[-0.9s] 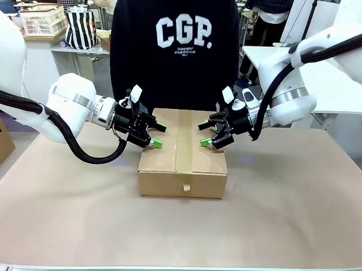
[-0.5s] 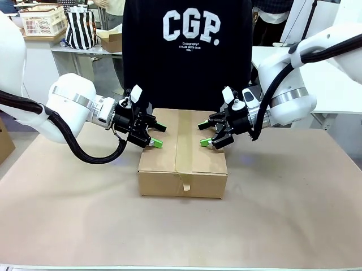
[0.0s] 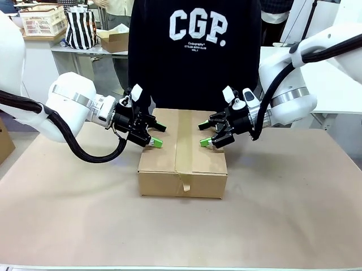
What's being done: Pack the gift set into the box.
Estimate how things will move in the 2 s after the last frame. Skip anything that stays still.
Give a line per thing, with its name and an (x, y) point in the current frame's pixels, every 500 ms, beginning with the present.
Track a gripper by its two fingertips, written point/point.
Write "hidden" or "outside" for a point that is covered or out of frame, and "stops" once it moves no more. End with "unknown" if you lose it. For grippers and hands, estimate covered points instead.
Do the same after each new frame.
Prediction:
robot's left gripper: (162, 145)/(166, 130) (144, 127)/(150, 119) (90, 118)/(94, 119) (82, 118)/(86, 120) (84, 119)/(87, 121)
robot's right gripper: (199, 129)/(200, 144) (222, 121)/(224, 123) (278, 120)/(278, 109) (284, 121)/(286, 109) (283, 121)/(284, 109)

